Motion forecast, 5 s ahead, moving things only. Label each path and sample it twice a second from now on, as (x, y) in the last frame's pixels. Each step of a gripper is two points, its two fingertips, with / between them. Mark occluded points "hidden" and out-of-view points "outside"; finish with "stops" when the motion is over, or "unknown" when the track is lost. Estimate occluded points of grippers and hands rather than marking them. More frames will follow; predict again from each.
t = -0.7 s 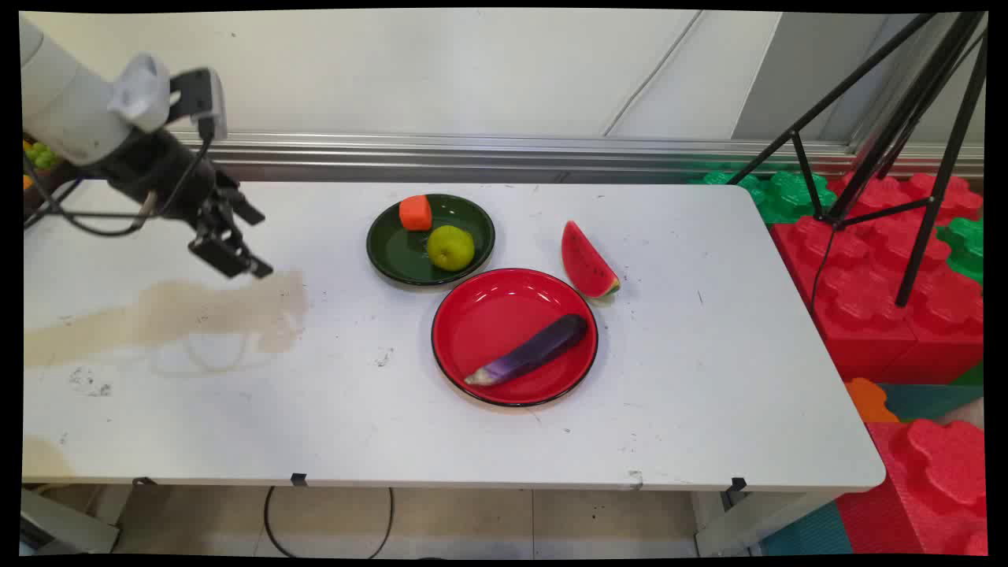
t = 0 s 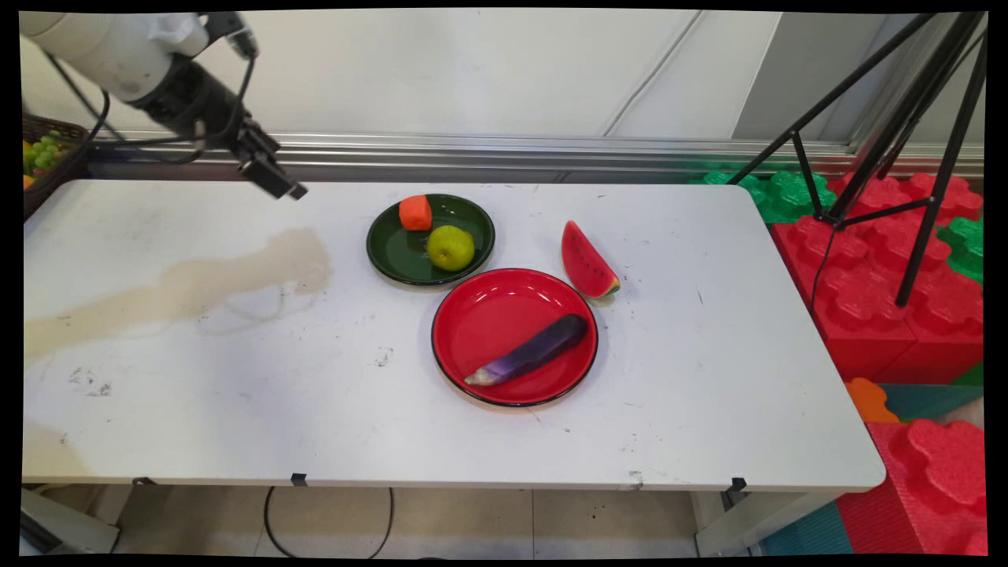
orange cube: (414, 213) (414, 213) (414, 213) (414, 213) (414, 213) (417, 216) (408, 202) (393, 178) (351, 170) (308, 200) (300, 238)
black robot gripper: (302, 194)/(283, 154) (345, 182)/(324, 148) (382, 190)/(365, 159) (409, 210)/(399, 179) (423, 229)/(414, 196) (424, 233)/(418, 207) (413, 218)/(408, 194) (397, 196)/(391, 171) (355, 191)/(350, 163) (310, 222)/(307, 192) (302, 259)/(300, 230)

